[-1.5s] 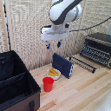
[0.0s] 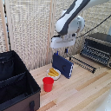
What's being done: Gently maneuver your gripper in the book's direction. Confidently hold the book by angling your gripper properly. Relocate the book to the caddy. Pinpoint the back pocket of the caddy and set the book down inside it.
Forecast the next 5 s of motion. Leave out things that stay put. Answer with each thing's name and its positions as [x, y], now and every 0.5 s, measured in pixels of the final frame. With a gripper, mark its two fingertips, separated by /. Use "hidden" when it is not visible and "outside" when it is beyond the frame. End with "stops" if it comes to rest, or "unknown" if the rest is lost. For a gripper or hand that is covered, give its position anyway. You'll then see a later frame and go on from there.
dark blue book: [63, 66] [63, 66] [63, 66] [62, 66] [61, 65] [62, 59] [64, 49] [66, 39] [60, 37] [53, 36] [45, 33]
gripper: [66, 52]/[58, 54] [65, 58]/[58, 59] [65, 62]/[57, 64] [64, 62]/[59, 63] [61, 62]/[59, 62] [63, 55]/[60, 55] [65, 45]/[63, 45] [69, 36]/[66, 36] [63, 33]/[61, 33] [56, 33]/[53, 32] [55, 26]/[53, 25]

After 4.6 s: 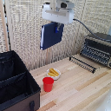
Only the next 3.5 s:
dark blue book: [52, 35] [44, 33] [35, 30] [27, 30] [18, 32] [10, 35] [6, 46] [2, 58]
gripper: [56, 32]/[54, 31] [54, 25]/[52, 24] [41, 26]/[39, 25] [30, 23]/[28, 22] [22, 26]/[20, 25] [13, 29]/[10, 28] [1, 38]/outside outside

